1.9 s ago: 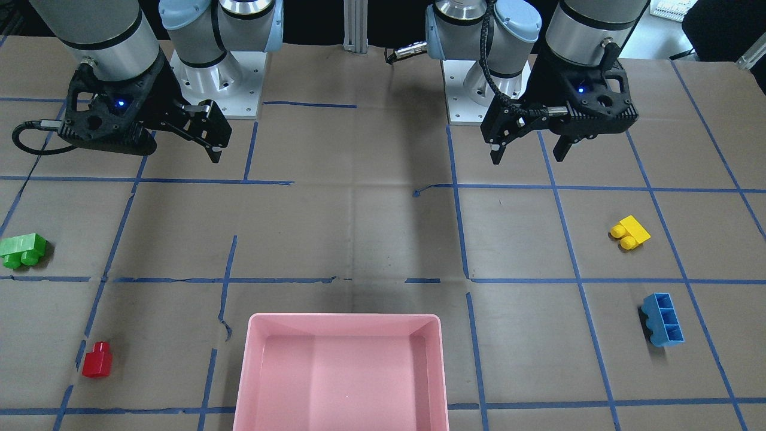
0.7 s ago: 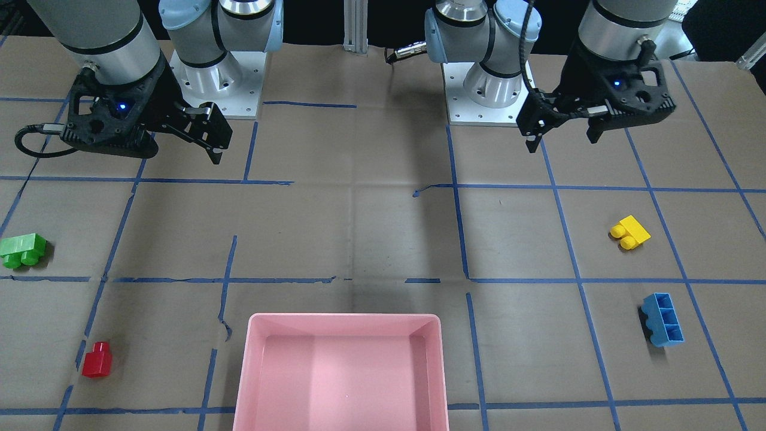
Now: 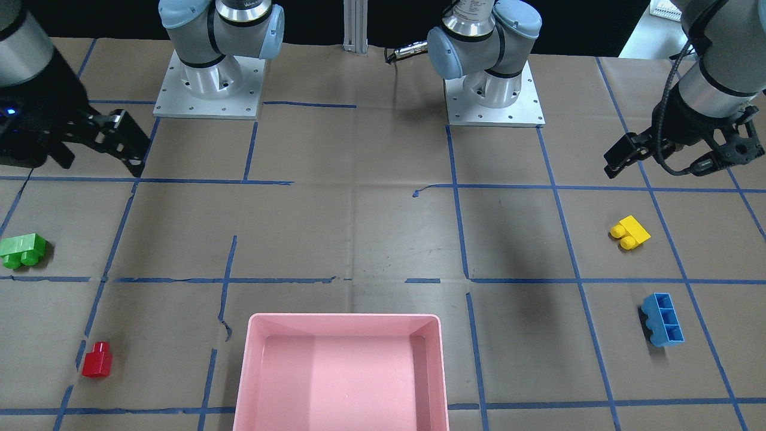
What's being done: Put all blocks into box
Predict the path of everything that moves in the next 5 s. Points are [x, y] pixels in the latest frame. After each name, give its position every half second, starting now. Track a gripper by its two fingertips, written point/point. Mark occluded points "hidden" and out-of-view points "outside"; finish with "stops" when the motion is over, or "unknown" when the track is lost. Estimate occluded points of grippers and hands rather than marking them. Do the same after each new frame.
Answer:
yellow block: [630, 232] [630, 232] [630, 232] [630, 232] [630, 232] [630, 232] [634, 235] [638, 237] [595, 268] [525, 313] [454, 340]
robot's left gripper: [653, 159]/[609, 173] [663, 175]/[624, 186] [665, 192]/[632, 204] [652, 211]/[624, 222] [646, 224]/[616, 235] [644, 225]/[615, 235] [640, 228]/[619, 234] [644, 230]/[621, 235] [615, 248]/[586, 248] [545, 302]/[511, 293] [447, 344]/[415, 327]
robot's right gripper: [141, 173]/[76, 165] [39, 186]/outside outside outside [23, 241]/outside [44, 253]/outside [47, 255]/[2, 263] [40, 257]/[7, 262] [6, 256]/outside outside [50, 273]/[5, 271]

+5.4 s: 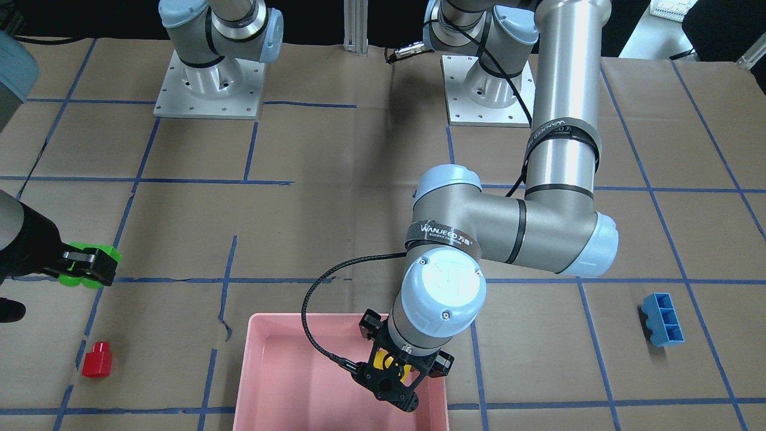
green block: [89, 265] [118, 266] [197, 311] [278, 358] [284, 389] [278, 415] stops
blue block: [662, 320] [662, 320] [662, 320] [662, 320] [662, 320] [662, 320] [668, 319] [673, 314] [641, 315] [524, 334] [430, 366]
robot's left gripper: [414, 362]/[383, 344] [455, 358]/[406, 333] [546, 330]/[492, 312] [669, 286]/[612, 283] [720, 296]/[667, 296] [705, 324]/[657, 321] [690, 323]/[652, 320] [680, 322]/[664, 320] [659, 309]/[641, 307] [544, 321]/[527, 325] [424, 363]/[407, 369]
robot's right gripper: [109, 280]/[67, 274] [139, 281]/[97, 275] [210, 308]/[169, 300] [294, 370]/[254, 361] [322, 394]/[273, 383] [296, 390]/[242, 379] [191, 387]/[131, 382] [120, 374]/[60, 376] [121, 364]/[67, 369] [123, 356]/[81, 361] [111, 359]/[91, 361]

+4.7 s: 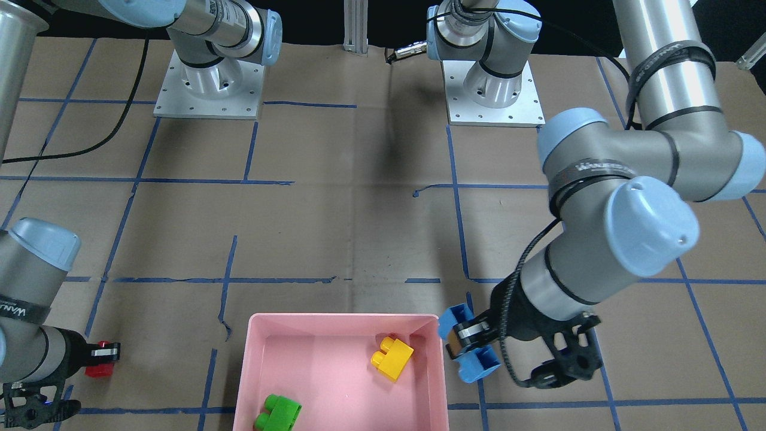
blue block: [469, 344] [395, 385] [340, 417] stops
red block: [99, 359] [73, 363] [75, 365] [159, 361] [201, 359] hidden hidden hidden hidden [291, 376] [291, 376]
robot's left gripper: [478, 342]/[461, 348] [402, 373]/[384, 380] [419, 354]/[379, 371] [489, 297]/[436, 311] [558, 210]/[498, 214] [562, 179]/[504, 181] stops
robot's right gripper: [118, 357]/[88, 360] [100, 362]/[79, 364] [72, 359]/[48, 361] [146, 357]/[122, 356] [262, 368]/[241, 364] [307, 377]/[269, 367] [318, 372]/[266, 356] [339, 364]/[287, 366] [331, 360]/[276, 375] [244, 308]/[179, 313] [203, 205]/[135, 205]

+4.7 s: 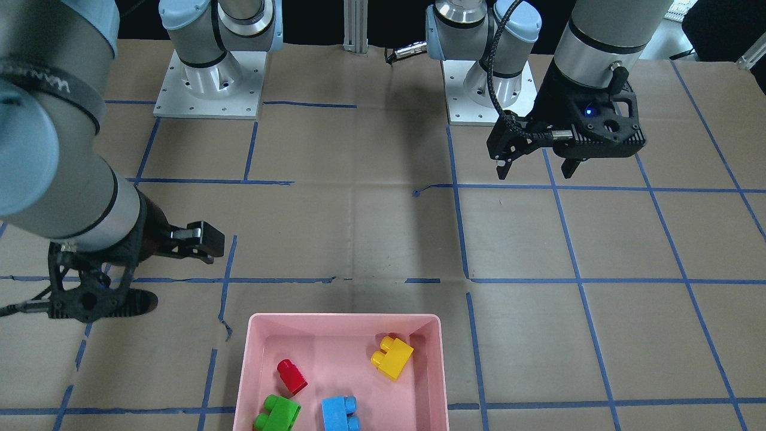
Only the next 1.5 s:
robot's right gripper: [214, 260]/[147, 262] [207, 174]/[142, 172] [214, 168]/[152, 164] [215, 169]/[152, 166]

